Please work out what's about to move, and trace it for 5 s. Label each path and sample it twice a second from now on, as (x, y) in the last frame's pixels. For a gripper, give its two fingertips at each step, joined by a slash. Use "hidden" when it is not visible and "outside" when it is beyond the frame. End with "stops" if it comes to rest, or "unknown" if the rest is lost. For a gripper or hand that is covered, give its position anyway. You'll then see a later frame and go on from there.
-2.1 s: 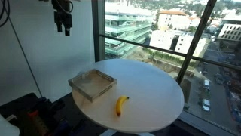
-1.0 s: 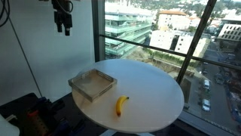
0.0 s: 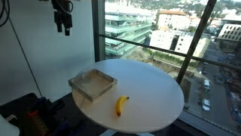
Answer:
gripper: (67, 36)/(60, 33) (67, 36)/(60, 33) (67, 36)/(60, 33) (67, 36)/(60, 33) (68, 36)/(61, 33) (73, 34)/(66, 31) (79, 36)/(72, 33) (85, 38)/(78, 34) (90, 40)/(82, 36) (96, 43)/(88, 39) (102, 46)/(93, 42)

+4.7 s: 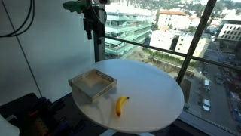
gripper: (99, 44)/(90, 40) (105, 48)/(96, 43) (113, 50)/(103, 45) (120, 50)/(107, 45) (124, 50)/(110, 46) (126, 54)/(112, 49) (127, 57)/(114, 54) (127, 62)/(114, 59) (127, 68)/(115, 65) (127, 74)/(114, 70) (127, 80)/(115, 76)

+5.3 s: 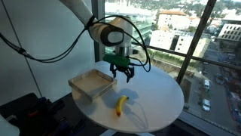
gripper: (127, 82)/(115, 78) (127, 83)/(115, 78) (127, 83)/(115, 78) (127, 83)/(115, 79) (128, 87)/(117, 83) (129, 91)/(117, 87) (128, 94)/(117, 89) (128, 96)/(117, 91) (128, 99)/(117, 94) (128, 101)/(117, 97) (128, 101)/(117, 97)

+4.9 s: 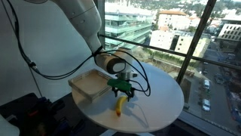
yellow banana: (120, 105) (120, 105) (120, 105) (120, 105) (120, 105) (120, 105) (120, 105) (121, 105) (121, 104) (122, 101) (122, 97)
gripper: (128, 101)/(117, 97) (127, 100)/(116, 96) (126, 102)/(115, 98) (127, 102)/(115, 99) (126, 104)/(114, 100) (125, 104)/(114, 100) (122, 105)/(118, 103) (123, 105)/(118, 103) (124, 105)/(119, 103) (125, 102)/(120, 100) (126, 98)/(121, 96)

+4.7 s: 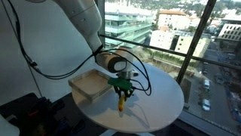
yellow banana: (122, 100) (122, 95) (121, 91) (117, 86) (114, 83) (111, 81) (108, 79) (106, 78) stops
gripper: (125, 101)/(120, 99) (126, 97)/(121, 95) (124, 92)/(119, 90) (120, 87)/(115, 85) (117, 84)/(112, 83) (114, 82)/(110, 81) (111, 80)/(106, 79) (109, 79)/(104, 78) stops

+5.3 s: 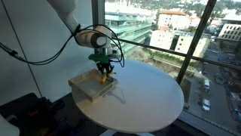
yellow banana: (105, 76) (103, 75) (100, 73) (98, 71) (95, 70) (93, 70) (91, 70) (90, 71) (92, 73) (92, 74) (91, 75)
gripper: (108, 77)/(103, 76) (106, 76)/(102, 75) (103, 74)/(100, 73) (101, 72)/(97, 70) (98, 70)/(95, 69) (95, 70)/(92, 69) (94, 70)/(91, 69) (93, 72)/(90, 70) (94, 74)/(90, 72) (94, 75)/(91, 74) (93, 76)/(89, 75)

